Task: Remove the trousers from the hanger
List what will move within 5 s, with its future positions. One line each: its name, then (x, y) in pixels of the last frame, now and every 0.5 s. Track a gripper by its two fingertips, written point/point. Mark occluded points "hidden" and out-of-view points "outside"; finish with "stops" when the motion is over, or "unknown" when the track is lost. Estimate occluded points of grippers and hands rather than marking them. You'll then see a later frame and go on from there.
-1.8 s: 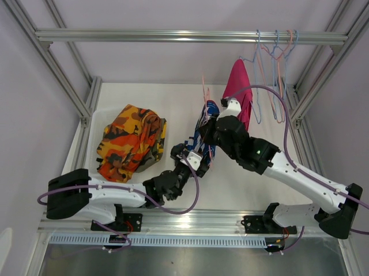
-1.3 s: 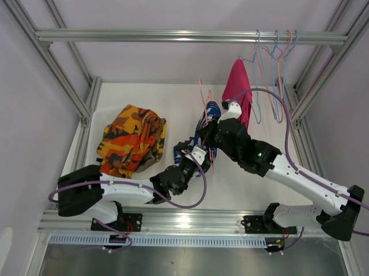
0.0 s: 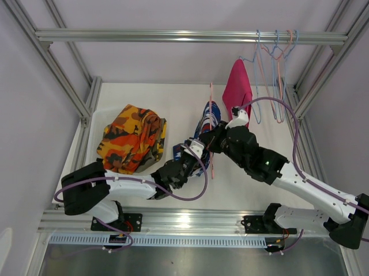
blue patterned trousers: (199, 141) (192, 139) (183, 133) (164, 121) (127, 110) (115, 115) (122, 128) (129, 141) stops
pink wire hanger: (212, 131) (207, 131) (201, 134) (197, 139) (199, 147) (204, 151) (208, 152) (212, 154) stops
left gripper: (196, 144)/(202, 148) (188, 141)/(192, 144) (169, 123)/(173, 126) (144, 105)/(147, 109) (104, 94)/(107, 99) (92, 97)/(101, 100) (100, 106)/(118, 107) (108, 115)/(135, 113) (92, 119)/(119, 117) (88, 117)/(115, 114) (114, 126)/(140, 131)
right gripper: (205, 138)/(208, 135) (205, 144)/(208, 141) (203, 148)/(206, 145) (202, 153)/(205, 151) (203, 158)/(206, 156) (207, 161)/(210, 159) (212, 163)/(215, 161) (216, 165)/(220, 163) stops

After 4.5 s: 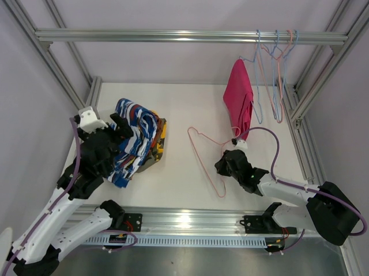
pink wire hanger: (212, 155) (213, 157) (215, 155) (209, 136) (207, 111) (215, 80) (216, 75) (221, 67) (223, 60) (222, 69) (221, 71)
left gripper: (88, 117)/(115, 114) (115, 126)/(140, 131) (119, 126)/(146, 134) (115, 111)/(146, 117) (112, 103)/(146, 107) (109, 108)/(145, 111) (106, 110)/(142, 113) stops
right gripper: (216, 166)/(220, 164) (217, 167)/(221, 165) (219, 165)/(222, 163) (214, 147)/(218, 146) (212, 121)/(216, 119) (213, 86)/(217, 85) (212, 79)/(216, 78) (218, 70)/(222, 68) (218, 63)/(222, 62) (215, 68)/(219, 67) (216, 69)/(220, 68)

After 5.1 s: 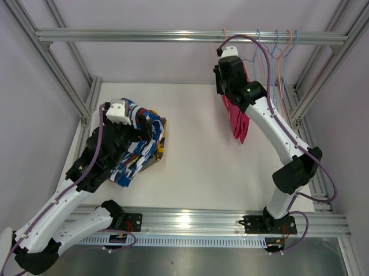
right gripper: (216, 70)/(220, 68) (210, 75)/(227, 73) (235, 73)/(249, 73) (252, 68)/(264, 70) (256, 64)/(267, 66) (250, 79)/(263, 66) (248, 86)/(268, 72) (248, 83)/(268, 75) (247, 80)/(263, 78) (246, 81)/(252, 79) (246, 81)/(247, 80)

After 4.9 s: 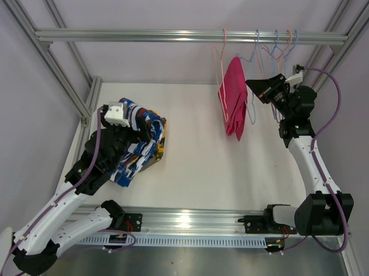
pink trousers: (234, 98) (231, 100) (228, 99) (237, 95) (242, 105) (252, 131) (260, 149) (259, 159) (255, 161) (253, 162) (253, 162)
blue wire hanger: (249, 78) (244, 74) (244, 70) (253, 68) (265, 82) (274, 111) (278, 128) (278, 132) (269, 134) (264, 136) (264, 138)
left gripper: (106, 113)/(141, 117) (106, 113)/(140, 117) (107, 114)/(141, 118) (107, 114)/(142, 119) (111, 114)/(146, 121) (137, 121)/(168, 134) (176, 143)/(202, 162) (210, 167)/(235, 187) (224, 167)/(251, 186) (236, 166)/(264, 184) (243, 161)/(271, 178)
right gripper: (246, 82)/(247, 81) (245, 75)/(247, 73) (247, 71)/(249, 70) (257, 68)/(258, 67) (268, 84)/(270, 82) (277, 111)/(280, 110) (280, 125)/(282, 123) (276, 128)/(278, 126) (267, 131)/(269, 129) (262, 134)/(264, 132) (262, 137)/(264, 135)

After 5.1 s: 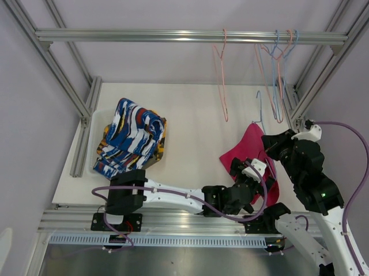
pink wire hanger: (221, 75) (223, 75) (223, 75) (221, 75) (220, 75) (222, 75) (214, 72) (217, 71) (225, 72) (233, 72) (218, 74)
pink trousers: (253, 163) (252, 162) (251, 162) (251, 161) (245, 161) (237, 159) (214, 140) (183, 135) (151, 137) (119, 140) (91, 141)
blue wire hanger: (264, 139) (265, 140) (267, 141) (266, 143) (256, 148) (245, 144) (240, 156) (237, 162) (234, 163) (230, 164) (230, 164)
left gripper: (246, 159)/(273, 176) (250, 155)/(268, 167) (256, 154)/(261, 157) (256, 153)/(261, 155) (250, 152)/(255, 155) (234, 145)/(239, 148) (200, 128)/(204, 130) (163, 123)/(167, 127) (126, 125)/(129, 129) (90, 126)/(92, 131) (65, 127)/(67, 132)
right gripper: (261, 137)/(264, 136) (263, 140)/(265, 138) (266, 141)/(268, 140) (263, 147)/(265, 145) (257, 154)/(260, 151) (251, 155)/(253, 153) (245, 163)/(247, 161) (242, 168)/(244, 166) (240, 171)/(242, 169) (238, 174)/(240, 172) (238, 174)/(240, 172)

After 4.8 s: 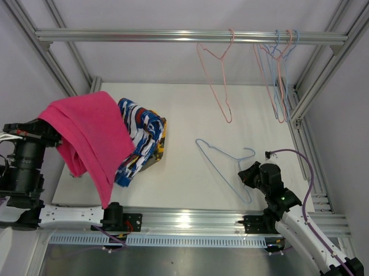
blue patterned trousers: (130, 143) (130, 143) (130, 143) (130, 143) (133, 142) (136, 141) stops
pink wire hanger: (218, 74) (220, 74) (225, 75) (223, 75) (233, 75) (226, 75) (222, 75) (229, 75) (228, 75) (226, 75) (229, 75)
pink trousers: (91, 138) (91, 147) (112, 156) (112, 152) (120, 149) (125, 147) (125, 146) stops
blue wire hanger: (230, 164) (229, 164) (228, 165) (227, 167) (227, 167) (227, 167) (226, 167) (226, 167) (226, 167) (228, 164) (246, 153)
left gripper: (62, 125)/(63, 131) (72, 131)/(75, 135) (102, 124)/(107, 126) (114, 112)/(119, 113) (131, 113)/(136, 114) (121, 111)/(148, 105) (103, 100)/(134, 93) (101, 111)/(131, 105) (113, 126)/(143, 121) (105, 118)/(132, 111) (100, 113)/(128, 109)
right gripper: (238, 174)/(240, 172) (237, 174)/(239, 171) (236, 174)/(238, 172) (236, 175)/(238, 173) (235, 175)/(237, 173) (235, 175)/(237, 173) (235, 176)/(237, 173) (235, 176)/(236, 174) (234, 176)/(236, 174) (236, 170)/(237, 167) (254, 156)/(256, 154)

